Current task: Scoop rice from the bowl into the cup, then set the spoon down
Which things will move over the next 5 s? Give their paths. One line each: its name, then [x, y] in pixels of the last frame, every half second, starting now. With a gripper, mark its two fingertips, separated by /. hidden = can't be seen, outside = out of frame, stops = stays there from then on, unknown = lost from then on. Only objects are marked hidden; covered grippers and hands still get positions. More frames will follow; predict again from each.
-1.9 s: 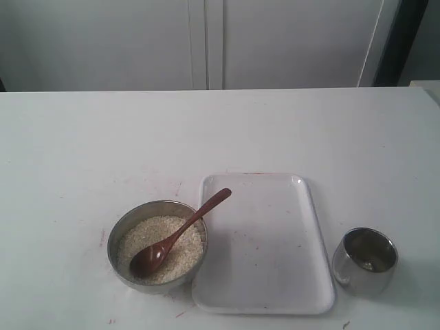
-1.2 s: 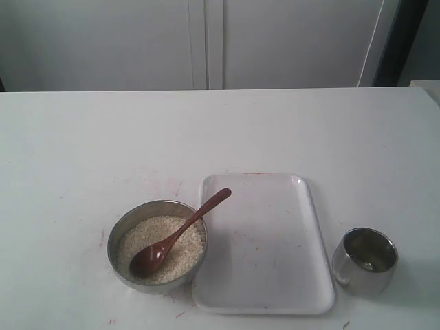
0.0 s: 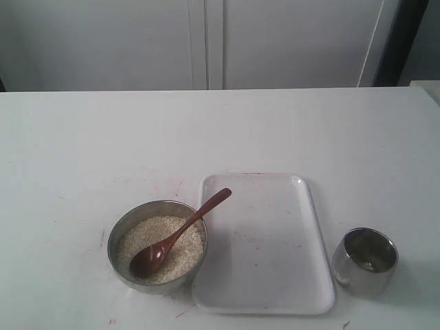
brown wooden spoon: [178, 234] [178, 234] [178, 234] [178, 234] [178, 234] [178, 234] [178, 234] [179, 234] [180, 236] [184, 241] [188, 234]
robot's right gripper: outside outside [297, 79]/[297, 79] [221, 168]/[221, 168] [204, 174]/[204, 171] [218, 208]/[203, 179] [228, 213]/[212, 187] [229, 220]/[212, 195] [226, 226]/[213, 205] [229, 239]/[221, 224] [227, 235]/[223, 225]

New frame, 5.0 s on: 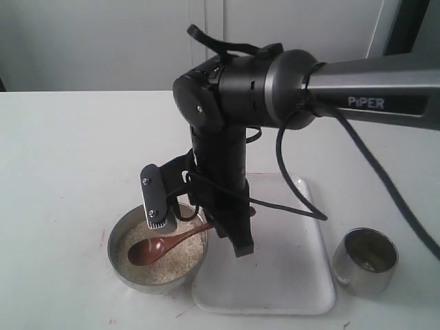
brown wooden spoon: [188, 234] hidden [210, 198] [205, 203] [199, 225] [206, 245] [224, 253] [277, 222] [347, 219] [412, 251] [431, 257]
robot's right gripper: [227, 235]/[223, 225] [215, 189]/[219, 175] [244, 199]/[240, 187] [236, 198]/[231, 187] [234, 226]/[230, 214] [232, 257]/[234, 244] [251, 277]/[253, 263] [299, 242]/[305, 228] [392, 258]/[401, 246] outside outside

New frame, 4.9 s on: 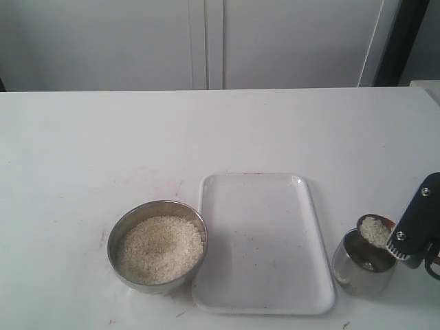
brown wooden spoon: [429, 257] [437, 254] [437, 254] [436, 254] [435, 254] [434, 253] [433, 251] [436, 251] [437, 247] [438, 240] [434, 239]

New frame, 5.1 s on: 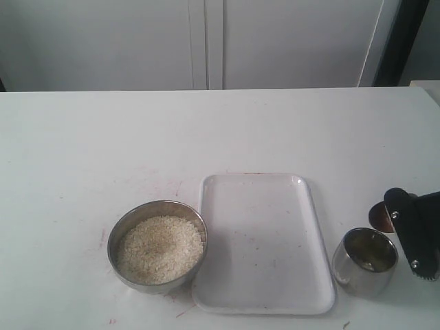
brown wooden spoon: [433, 239] [371, 207] [297, 180] [241, 200] [246, 220] [243, 225] [241, 228] [242, 235] [244, 241] stops
robot's right gripper: outside outside [290, 217]/[304, 216] [241, 233]/[252, 232] [248, 250]/[260, 250] [245, 257]/[257, 257] [241, 255]/[253, 256] [235, 254]/[257, 255] [245, 234]/[268, 233] [318, 195]/[318, 195] [362, 155]/[363, 155]

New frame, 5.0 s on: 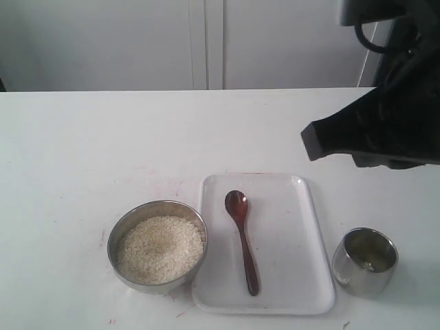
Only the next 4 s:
robot's right gripper: [362, 155]/[363, 155] [322, 72]/[322, 72] outside outside outside outside outside stops

